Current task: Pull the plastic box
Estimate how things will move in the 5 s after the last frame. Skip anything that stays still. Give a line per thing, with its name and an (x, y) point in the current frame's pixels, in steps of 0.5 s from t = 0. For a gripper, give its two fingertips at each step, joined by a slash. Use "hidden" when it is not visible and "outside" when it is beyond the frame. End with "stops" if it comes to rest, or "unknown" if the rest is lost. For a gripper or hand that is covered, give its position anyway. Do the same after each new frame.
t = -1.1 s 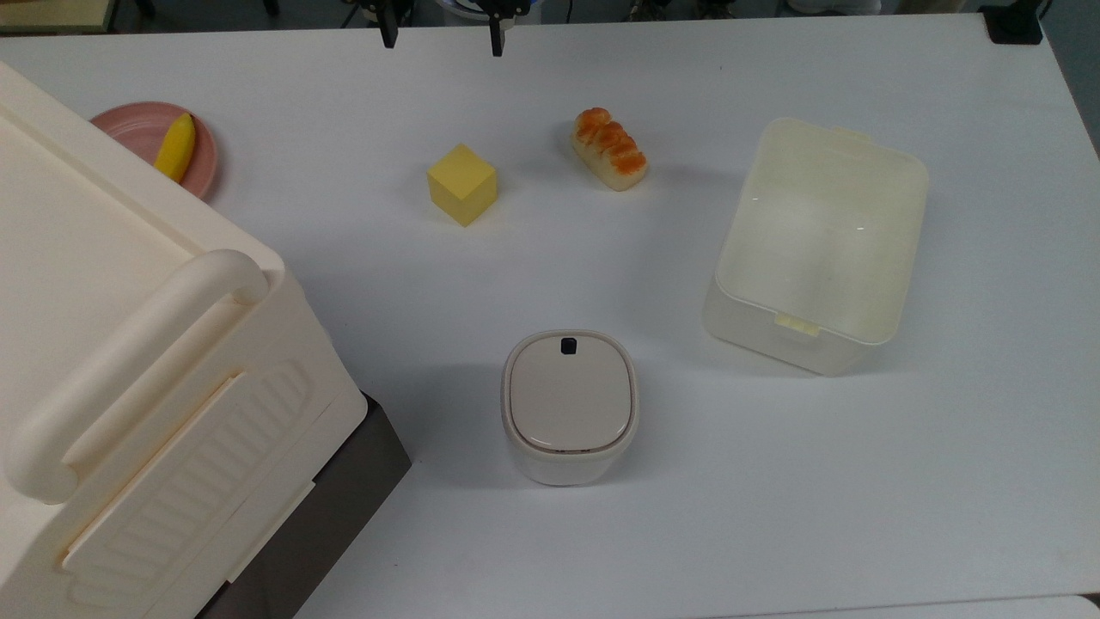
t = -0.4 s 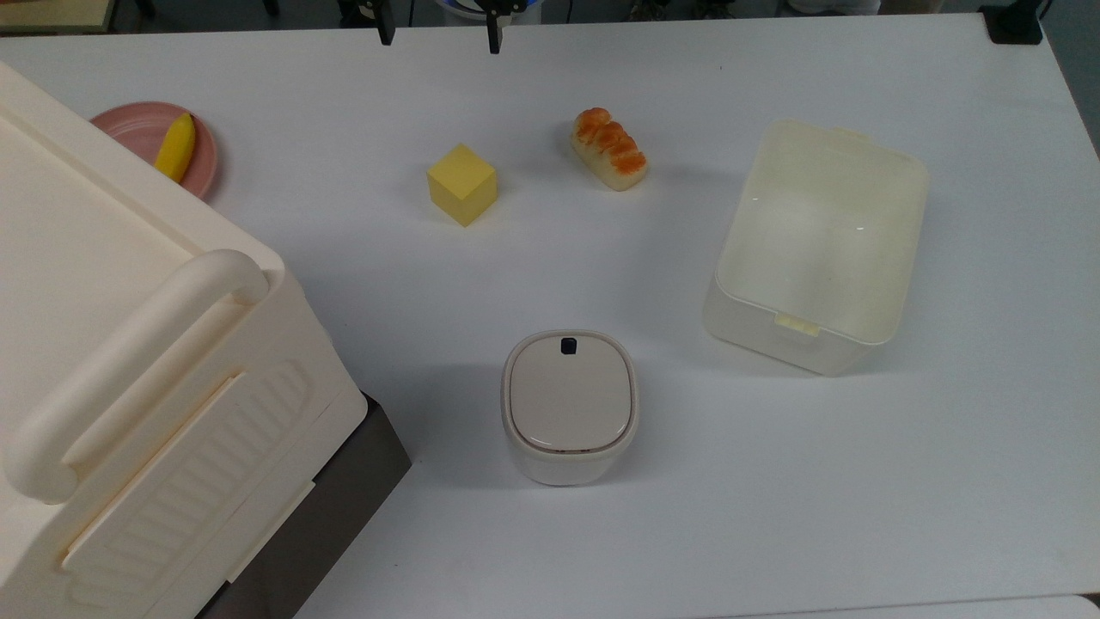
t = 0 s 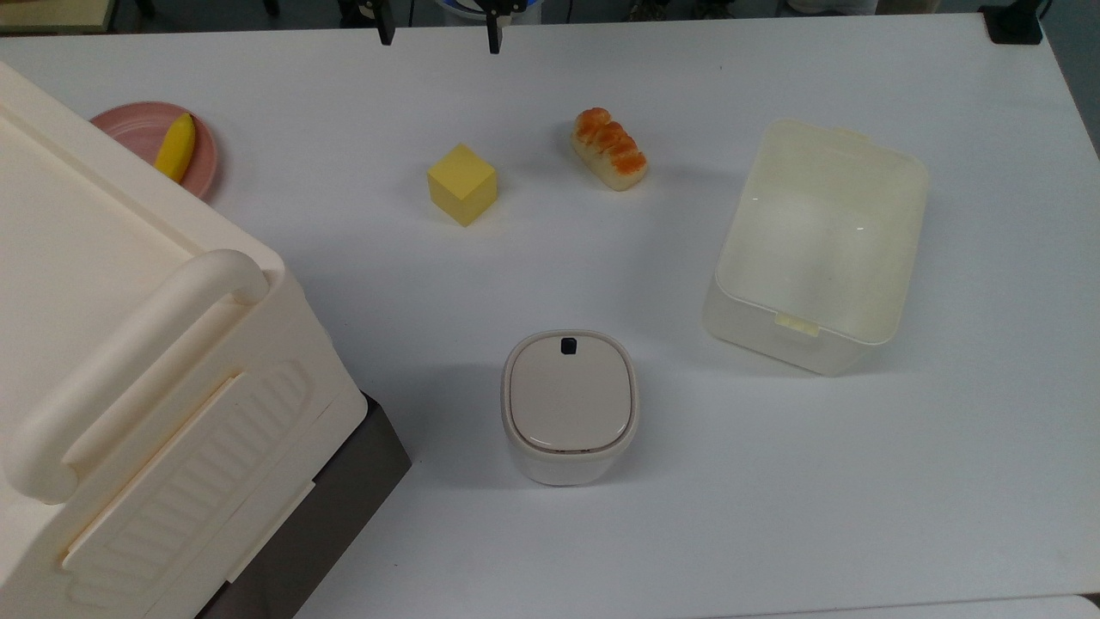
translucent plastic box: (816, 246) (816, 246) (816, 246) (816, 246) (816, 246) (816, 246) (816, 246) (815, 245) (793, 234) (727, 227) (684, 228)
gripper: (394, 39)/(490, 46) (394, 39)/(490, 46) (396, 39)/(492, 46) (493, 95)/(583, 68) (695, 166)/(740, 111) (775, 205)/(794, 148) (778, 234)/(795, 176) (761, 247)/(776, 190) (719, 230)/(735, 175) (641, 226)/(665, 172) (595, 231)/(622, 177)

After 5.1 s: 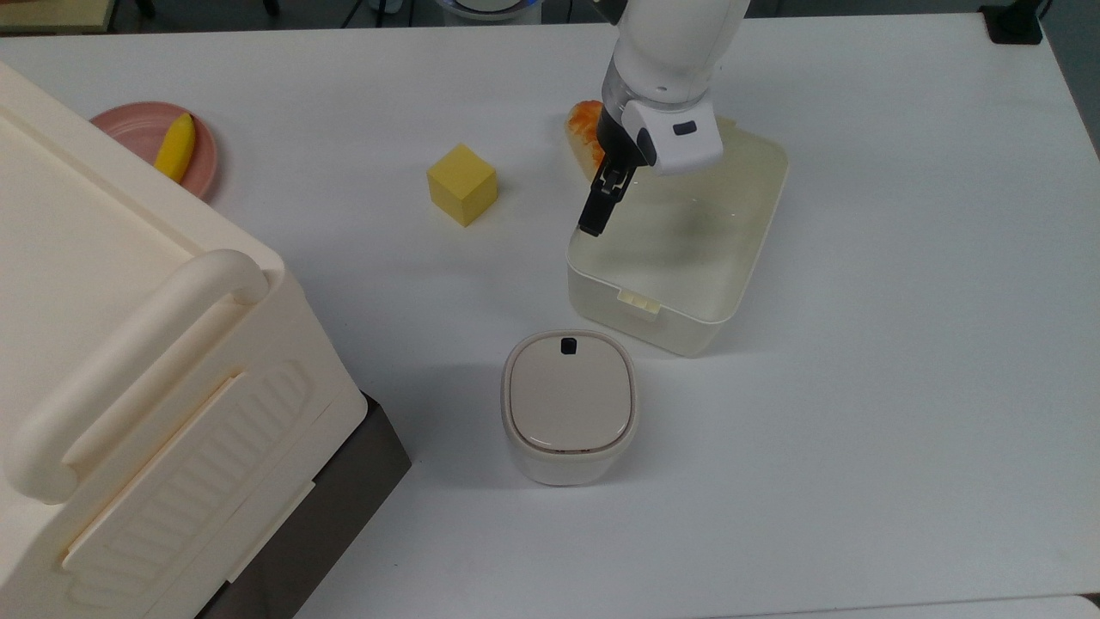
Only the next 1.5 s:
gripper: (595, 231)/(622, 176) (634, 196)/(701, 165) (465, 40)/(559, 61) (385, 16)/(479, 29)

